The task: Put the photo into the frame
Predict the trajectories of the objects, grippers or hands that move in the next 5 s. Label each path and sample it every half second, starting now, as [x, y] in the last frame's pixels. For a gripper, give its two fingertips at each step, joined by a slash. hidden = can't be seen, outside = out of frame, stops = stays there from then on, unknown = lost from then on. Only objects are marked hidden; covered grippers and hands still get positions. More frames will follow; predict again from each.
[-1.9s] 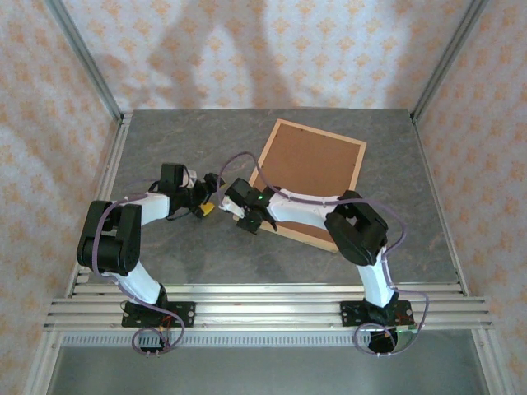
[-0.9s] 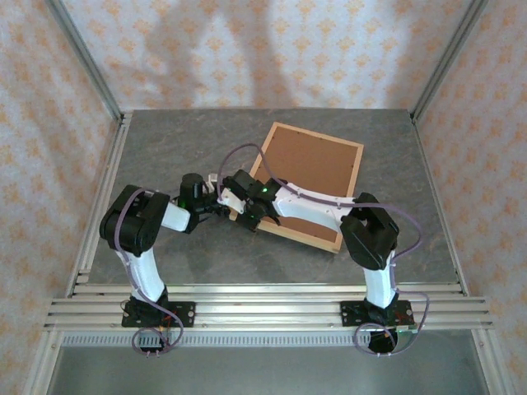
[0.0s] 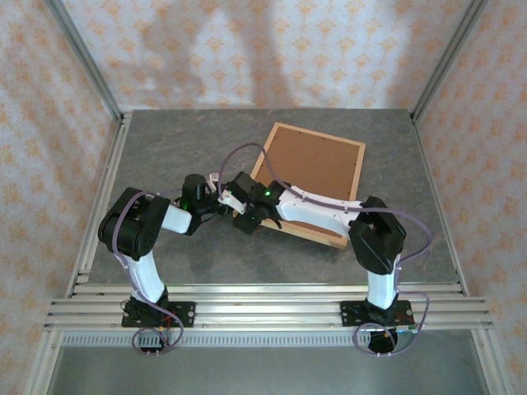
wooden picture frame with photo: [305, 179] [306, 177] [306, 176] [306, 175] [306, 174] [306, 173] [297, 165] [302, 151] [326, 137] [343, 139] [353, 144]
robot's left gripper: [245, 195]/[247, 189] [247, 190]/[249, 185] [248, 188]/[249, 183] [248, 188]/[249, 182] [247, 192]/[250, 170] [228, 182]/[228, 159] [226, 181]/[225, 158] [226, 178]/[225, 156] [233, 176]/[233, 153] [250, 171]/[255, 149] [258, 174]/[277, 162]
robot's right gripper: [242, 223]/[251, 207] [256, 226]/[265, 204] [258, 219]/[267, 199] [263, 210]/[266, 200] [264, 208]/[267, 200] [259, 201]/[262, 194] [247, 183]/[252, 175] [262, 157]/[270, 151] [308, 148]/[318, 146] [344, 173]/[352, 175] [361, 181]/[366, 186]

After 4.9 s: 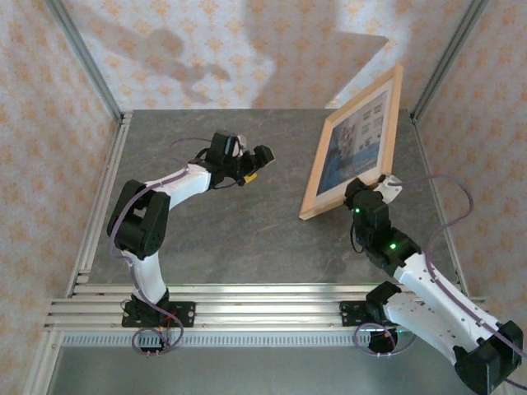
wooden picture frame with photo: [352, 143] [354, 146] [347, 149] [333, 151] [307, 158] [293, 164] [287, 168] [284, 170] [284, 170] [281, 171] [276, 173]
robot's left gripper: [256, 173]/[273, 159] [272, 194]/[294, 188] [274, 199]/[298, 196] [266, 200]/[288, 200] [244, 210]/[266, 210] [225, 206]/[248, 206] [221, 206]/[244, 205] [219, 204]/[243, 203] [222, 204]/[242, 203] [222, 206]/[238, 205] [214, 207]/[234, 205]
robot's right gripper: [359, 180]/[365, 184] [362, 188]/[366, 194] [357, 195]/[360, 200] [348, 198]/[351, 204] [331, 202]/[335, 208] [320, 211]/[323, 217] [319, 210]/[326, 222] [324, 192]/[344, 208] [327, 188]/[346, 193] [327, 195]/[336, 197] [318, 200]/[332, 203]

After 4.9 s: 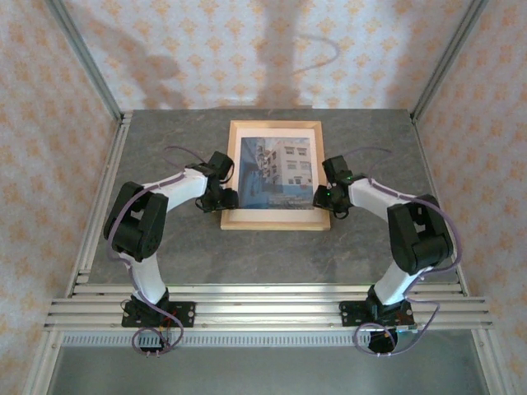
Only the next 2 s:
robot's left gripper: [217, 208]/[233, 207] [167, 181]/[195, 172] [146, 189]/[174, 182] [153, 191]/[182, 186] [153, 186]/[182, 181]
robot's right gripper: [319, 203]/[329, 205] [352, 174]/[373, 180] [356, 183]/[383, 190] [361, 185]/[389, 194] [362, 182]/[389, 191]

